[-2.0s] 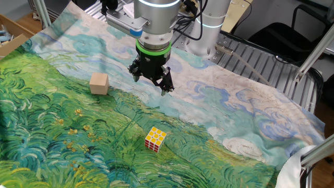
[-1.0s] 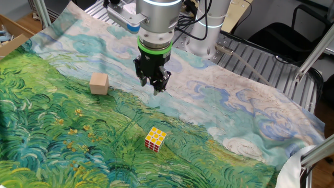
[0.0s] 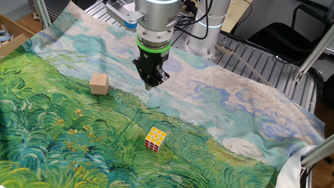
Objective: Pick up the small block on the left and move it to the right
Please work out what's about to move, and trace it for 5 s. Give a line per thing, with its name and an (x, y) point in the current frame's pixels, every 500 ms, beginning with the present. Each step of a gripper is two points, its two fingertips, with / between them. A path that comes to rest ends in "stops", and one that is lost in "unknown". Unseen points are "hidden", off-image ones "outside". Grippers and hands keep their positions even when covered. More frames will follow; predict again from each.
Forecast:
gripper: (149, 87)/(149, 87) (146, 87)/(146, 87) (145, 87)/(145, 87) (140, 87)/(140, 87) (124, 84)/(124, 84) (111, 80)/(111, 80) (105, 77)/(105, 77) (100, 74)/(100, 74) stops

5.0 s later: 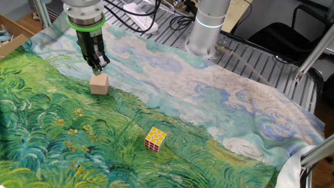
gripper: (97, 73)/(97, 73) (98, 73)/(98, 73) (97, 73)/(97, 73) (97, 73)/(97, 73) (97, 73)/(97, 73) (97, 73)/(97, 73) (97, 73)/(97, 73) (97, 73)/(97, 73) (95, 72)/(95, 72) (89, 69)/(89, 69) (85, 65)/(85, 65)

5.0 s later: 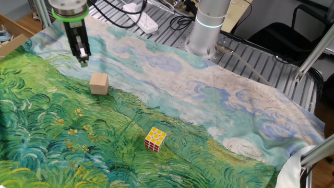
gripper: (83, 65)/(83, 65) (87, 62)/(87, 62) (91, 59)/(91, 59) (89, 58)/(89, 58) (93, 59)/(93, 59) (95, 59)/(95, 59) (97, 61)/(97, 61) (99, 63)/(99, 63) (99, 66)/(99, 66) (99, 71)/(99, 71) (99, 74)/(99, 74)

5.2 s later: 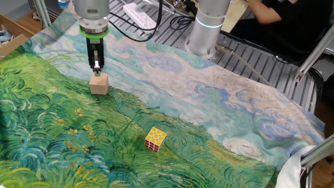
gripper: (99, 75)/(99, 75) (100, 76)/(100, 76) (99, 77)/(99, 77) (99, 78)/(100, 75) (100, 83)/(100, 72) (99, 85)/(100, 71) (100, 88)/(101, 73) (100, 88)/(101, 74) (100, 88)/(101, 75) (100, 87)/(100, 76) (98, 84)/(99, 74)

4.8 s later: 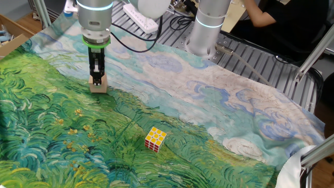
wooden block: (98, 82) (97, 79) (96, 74) (95, 72) (95, 72) (97, 70) (102, 71) (109, 74) (117, 77) (121, 79) (122, 84)
gripper: (99, 86)/(99, 76) (97, 82)/(97, 72) (96, 76)/(97, 65) (96, 76)/(95, 65) (98, 75)/(94, 64) (100, 73)/(93, 63) (107, 74)/(99, 64) (114, 77)/(107, 67) (122, 80)/(114, 69) (125, 81)/(118, 72) (127, 86)/(120, 76)

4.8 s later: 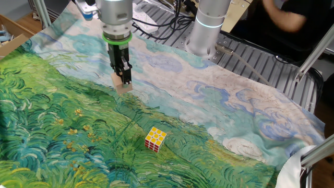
wooden block: (122, 83) (122, 86) (122, 88) (123, 89) stops
gripper: (126, 86)/(119, 76) (126, 90)/(120, 79) (127, 92)/(120, 82) (127, 93)/(120, 83) (127, 93)/(121, 83) (127, 93)/(120, 82) (128, 94)/(119, 78) (128, 94)/(119, 78) (128, 94)/(119, 78) (128, 94)/(119, 78) (127, 92)/(117, 76)

